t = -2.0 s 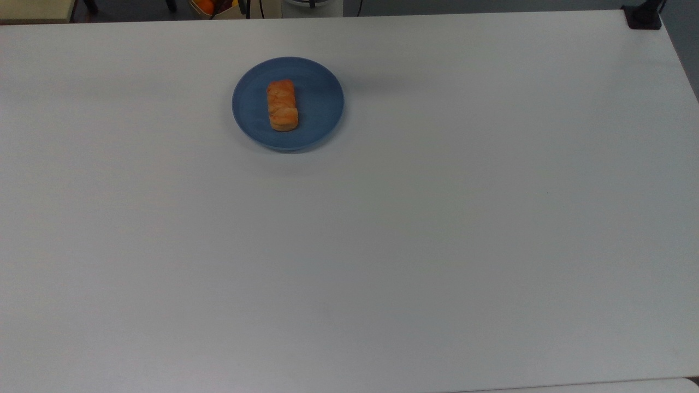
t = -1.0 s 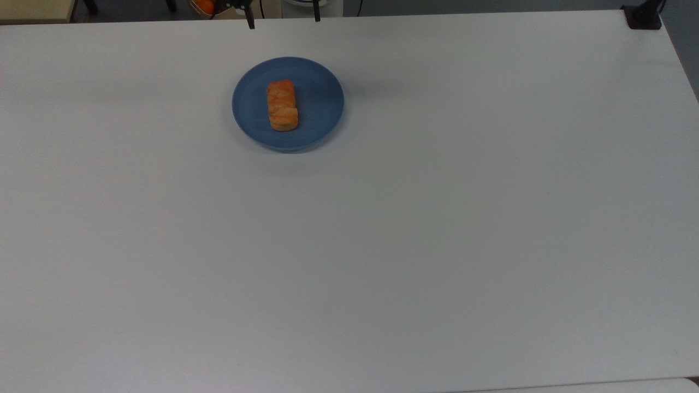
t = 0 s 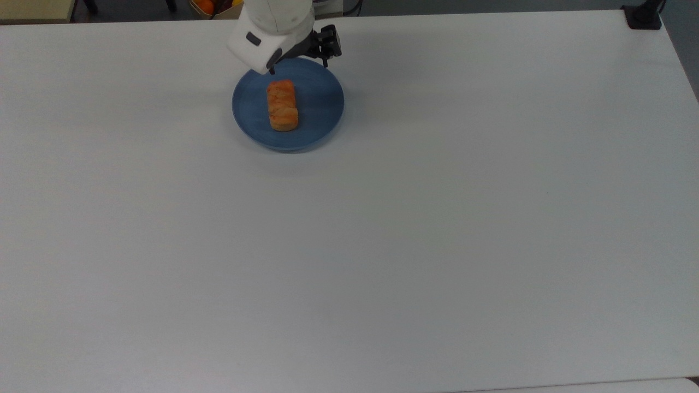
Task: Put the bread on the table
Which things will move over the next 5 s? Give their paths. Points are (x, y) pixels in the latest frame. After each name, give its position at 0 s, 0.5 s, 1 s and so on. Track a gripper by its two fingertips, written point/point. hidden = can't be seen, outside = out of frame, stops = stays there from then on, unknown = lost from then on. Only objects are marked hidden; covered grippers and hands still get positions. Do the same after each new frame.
golden-brown bread: (283, 106) (283, 106) (283, 106) (283, 106) (283, 106) (284, 106) (276, 100) (223, 90) (130, 100) (60, 145) (18, 189)
gripper: (274, 69)/(323, 63) (271, 82)/(316, 77) (260, 98)/(304, 94) (258, 103)/(302, 99) (264, 104)/(299, 100) (273, 104)/(292, 102) (267, 97)/(284, 95) (220, 84)/(239, 82) (125, 91)/(146, 90) (50, 142)/(73, 142) (8, 189)/(32, 192)

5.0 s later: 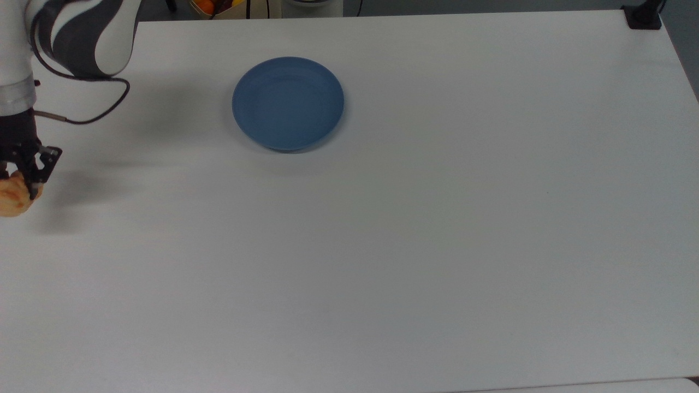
golden-brown bread: (15, 192) (24, 204) (42, 213) (50, 222) (50, 228) (47, 226) stops
gripper: (6, 193)/(30, 196) (17, 205)/(39, 209) (39, 212)/(61, 215) (39, 216)/(69, 221) (29, 217)/(81, 225) (17, 211)/(70, 220) (4, 205)/(59, 214) (5, 175)/(61, 187) (75, 96)/(126, 114) outside outside

